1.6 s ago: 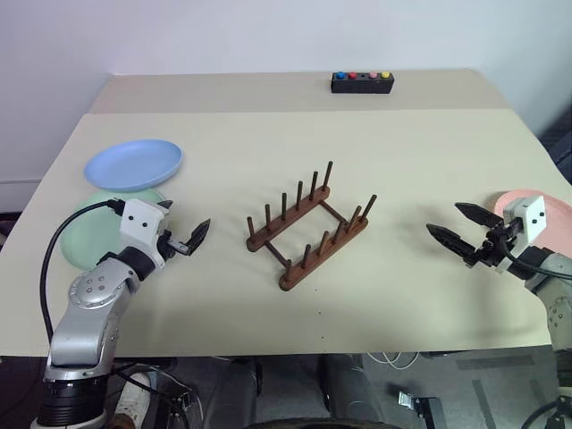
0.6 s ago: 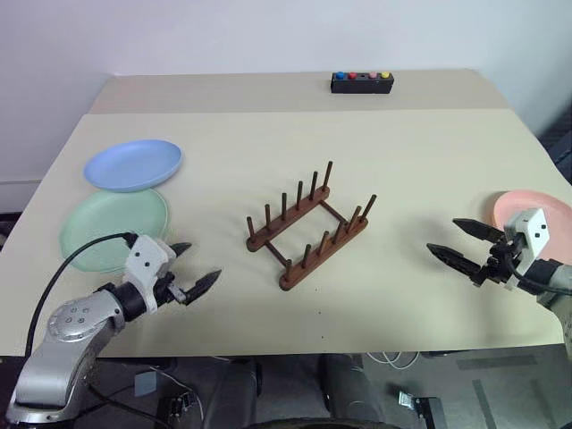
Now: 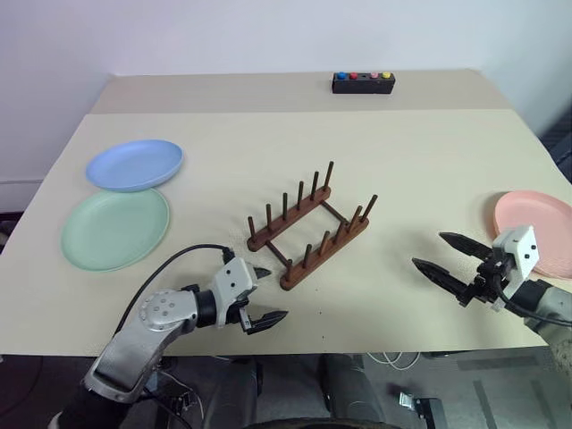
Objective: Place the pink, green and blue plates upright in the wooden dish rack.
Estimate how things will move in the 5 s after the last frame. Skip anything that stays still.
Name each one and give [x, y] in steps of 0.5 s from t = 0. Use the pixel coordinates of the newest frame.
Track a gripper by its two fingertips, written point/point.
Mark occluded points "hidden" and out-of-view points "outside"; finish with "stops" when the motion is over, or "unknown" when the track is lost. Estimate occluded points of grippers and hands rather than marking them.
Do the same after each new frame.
wooden dish rack: [310, 227] [329, 225] [348, 223] [367, 219] [372, 219] [370, 219] [364, 215] [358, 210] [358, 208] [358, 197] [358, 192]
left gripper: [272, 273]/[289, 312] [287, 263]/[300, 293] [303, 253]/[311, 275] [317, 242]/[322, 260] [316, 234]/[321, 257] [307, 240]/[313, 265] [318, 253]/[323, 268] [315, 240]/[321, 255] [312, 238]/[319, 252] [305, 224]/[313, 237] [303, 224]/[311, 237]
right gripper: [439, 233]/[412, 259] [437, 237]/[409, 262] [435, 240]/[407, 265] [438, 245]/[408, 271] [440, 254]/[411, 274] [438, 267]/[429, 273] [426, 252]/[424, 255] [408, 247]/[406, 250] [399, 250]/[398, 254] [394, 232]/[393, 236] [400, 231]/[399, 235]

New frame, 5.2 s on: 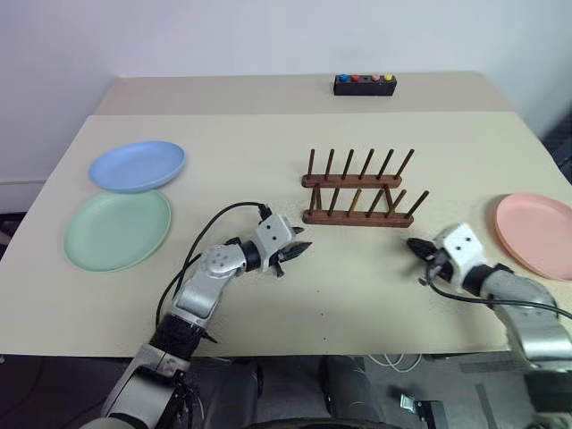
pink plate: [541, 234] [541, 234] [549, 236] [548, 161] [514, 93] [441, 109] [425, 122] [424, 129] [422, 149] [421, 161] [421, 161]
left gripper: [305, 229]/[313, 242] [319, 248]/[325, 264] [322, 251]/[328, 266] [324, 250]/[330, 265] [324, 248]/[331, 263] [324, 247]/[332, 261] [324, 246]/[332, 261] [324, 246]/[332, 261] [323, 245]/[331, 260] [320, 240]/[328, 255] [229, 191]/[258, 206]
right gripper: [408, 238]/[407, 241] [487, 243]/[467, 248] [511, 242]/[502, 246] [511, 190]/[506, 195] [493, 123]/[478, 126] [453, 122]/[436, 123] [446, 126]/[429, 126] [447, 128]/[432, 127] [451, 128]/[432, 126] [491, 89]/[455, 101] [412, 115]/[381, 156]

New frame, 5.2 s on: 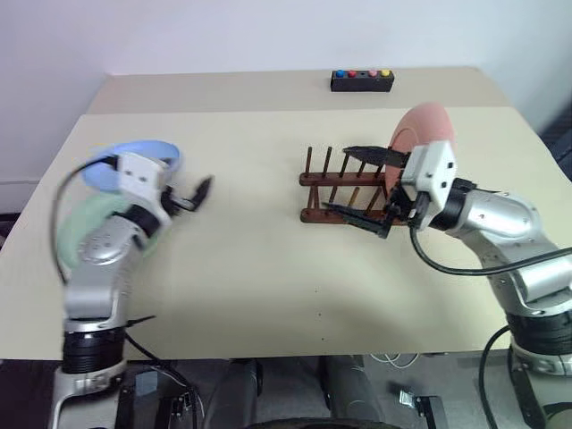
green plate: [115, 230] [115, 230] [115, 230] [136, 233] [183, 203] [233, 111] [286, 87] [283, 95] [303, 85] [341, 55] [359, 114]
blue plate: [134, 165] [134, 165] [134, 165] [140, 163] [152, 164] stops
left gripper: [170, 161]/[213, 176] [27, 183]/[71, 184] [55, 234]/[69, 229] [83, 240]/[89, 237] [128, 200]/[132, 198] [162, 91]/[169, 90] [209, 64]/[216, 64] [213, 68]/[220, 68] [174, 91]/[225, 88] [185, 153]/[228, 165] [256, 209]/[288, 231]
right gripper: [342, 149]/[322, 203] [324, 164]/[307, 214] [326, 176]/[310, 223] [326, 176]/[311, 224] [319, 170]/[306, 220] [305, 154]/[292, 207] [294, 144]/[286, 188] [290, 165]/[294, 175] [305, 152]/[304, 160] [345, 119]/[330, 126] [370, 147]/[355, 153]

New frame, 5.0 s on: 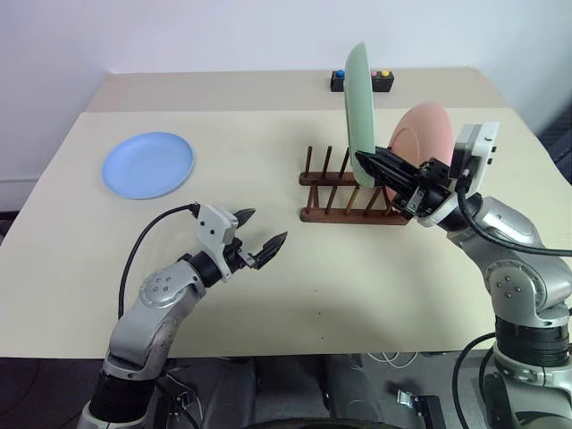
green plate: [359, 114] [371, 124] [376, 129] [375, 140] [376, 158] stops
blue plate: [148, 164] [148, 164] [148, 164] [148, 164] [148, 164] [148, 164] [148, 164] [148, 164] [148, 164] [147, 164] [163, 157]
left gripper: [256, 209]/[288, 231] [258, 214]/[290, 238] [270, 198]/[304, 225] [273, 194]/[307, 221] [265, 193]/[299, 218] [260, 198]/[294, 222] [241, 187]/[276, 208] [164, 163]/[204, 172] [44, 157]/[92, 158] [98, 170]/[113, 174] [112, 157]/[118, 157]
right gripper: [370, 147]/[355, 153] [384, 146]/[368, 149] [390, 145]/[374, 147] [392, 146]/[372, 150] [399, 140]/[369, 153] [396, 134]/[368, 154] [401, 111]/[371, 145] [334, 115]/[312, 158] [309, 125]/[290, 167] [305, 134]/[287, 175] [303, 148]/[288, 187]

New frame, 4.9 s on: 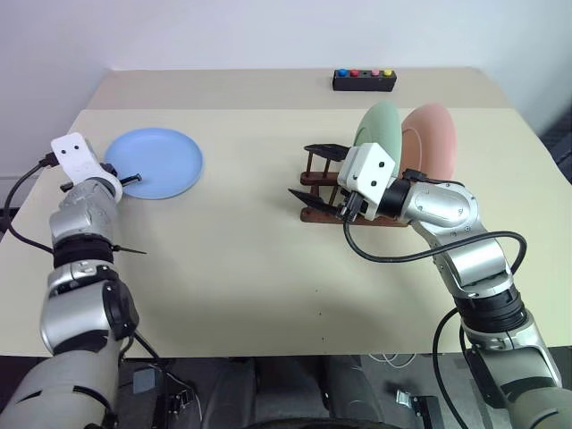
blue plate: [153, 163] [203, 135] [254, 108] [284, 88] [292, 65] [303, 82] [316, 108] [323, 135] [327, 157] stops
left gripper: [104, 164]/[109, 164] [147, 128]/[153, 128] [190, 92]/[198, 91] [195, 72]/[213, 70] [103, 81]/[153, 76] [140, 122]/[188, 128] [209, 172]/[247, 193] [224, 181]/[259, 205] stops
right gripper: [304, 147]/[288, 189] [298, 152]/[290, 181] [292, 156]/[292, 174] [288, 154]/[291, 165] [286, 131]/[285, 138] [302, 129]/[295, 135] [323, 133]/[308, 136] [333, 133]/[309, 140] [341, 131]/[305, 147] [342, 128]/[308, 151] [409, 100]/[367, 135]

